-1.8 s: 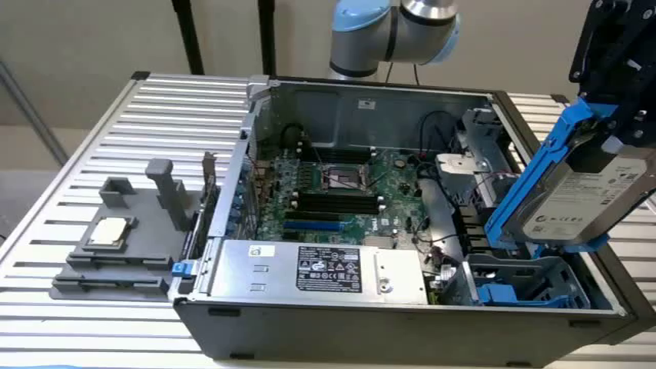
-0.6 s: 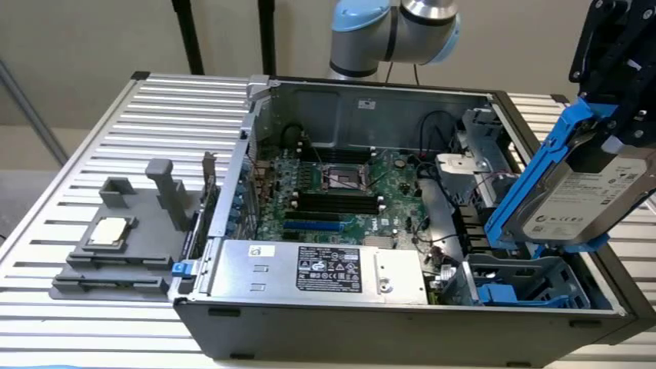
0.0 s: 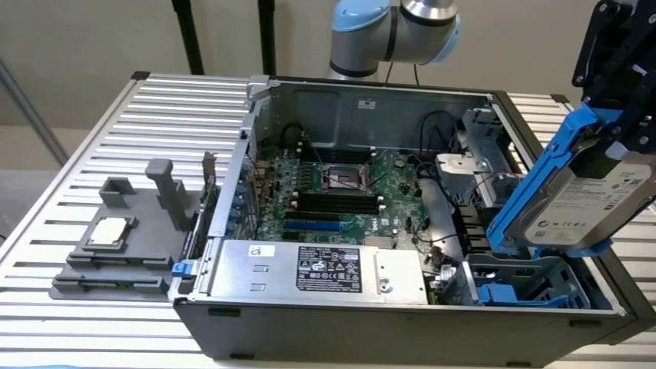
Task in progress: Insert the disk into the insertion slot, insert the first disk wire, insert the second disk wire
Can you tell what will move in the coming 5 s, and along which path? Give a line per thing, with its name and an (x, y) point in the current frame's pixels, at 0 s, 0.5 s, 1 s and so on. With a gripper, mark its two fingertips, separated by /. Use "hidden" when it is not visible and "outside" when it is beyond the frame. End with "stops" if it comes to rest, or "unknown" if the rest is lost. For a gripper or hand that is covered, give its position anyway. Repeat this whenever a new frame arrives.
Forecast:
hard disk in blue caddy: (588, 190) (589, 198) (586, 203) (581, 206) (579, 209) (576, 213) (573, 216) (571, 219) (569, 222) (568, 225) (567, 227)
gripper: (572, 151)/(588, 171) (573, 158)/(588, 179) (570, 167)/(585, 189) (562, 170)/(576, 191) (556, 171)/(570, 192) (554, 174)/(568, 196) (556, 180)/(570, 202) (555, 184)/(569, 206) (554, 188)/(567, 211) stops

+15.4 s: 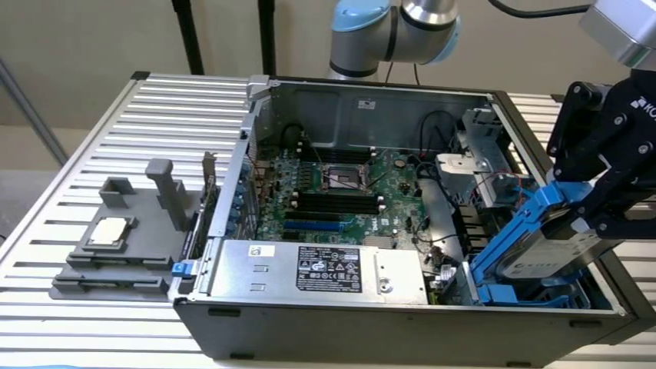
hard disk in blue caddy: (556, 242) (555, 243) (554, 244) (542, 256) (522, 274) (502, 293) (494, 300) stops
gripper: (543, 208)/(555, 232) (542, 210)/(554, 233) (541, 212)/(553, 235) (539, 210)/(554, 238) (538, 209)/(555, 240) (539, 210)/(555, 241) (546, 210)/(564, 241) (546, 207)/(563, 237) (551, 217)/(557, 227) (554, 222)/(554, 222) (554, 222)/(554, 222)

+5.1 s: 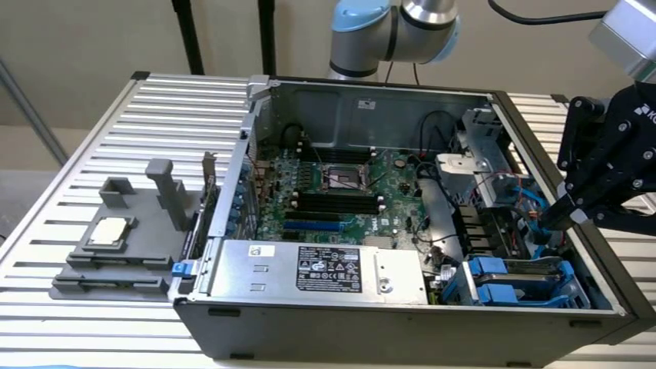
gripper: (554, 222)/(554, 222) (554, 222)/(554, 222) (562, 222)/(562, 223) (572, 226)/(573, 227) (577, 230)/(577, 230) (572, 229)/(572, 230) (562, 227)/(563, 228) (557, 228)/(558, 228) (553, 230)/(553, 231) (545, 228)/(545, 228) (537, 225)/(538, 226)

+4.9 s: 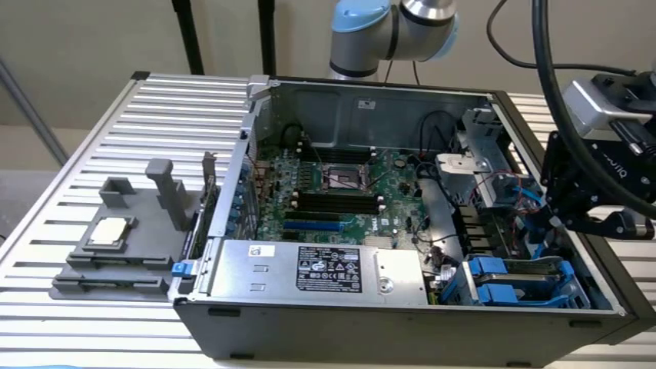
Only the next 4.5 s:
gripper: (538, 225)/(538, 226) (534, 220)/(539, 230) (524, 216)/(532, 233) (514, 217)/(521, 233) (517, 221)/(525, 238) (522, 230)/(531, 248) (523, 230)/(532, 248) (531, 232)/(540, 250) (544, 239)/(553, 258) (548, 242)/(557, 261)

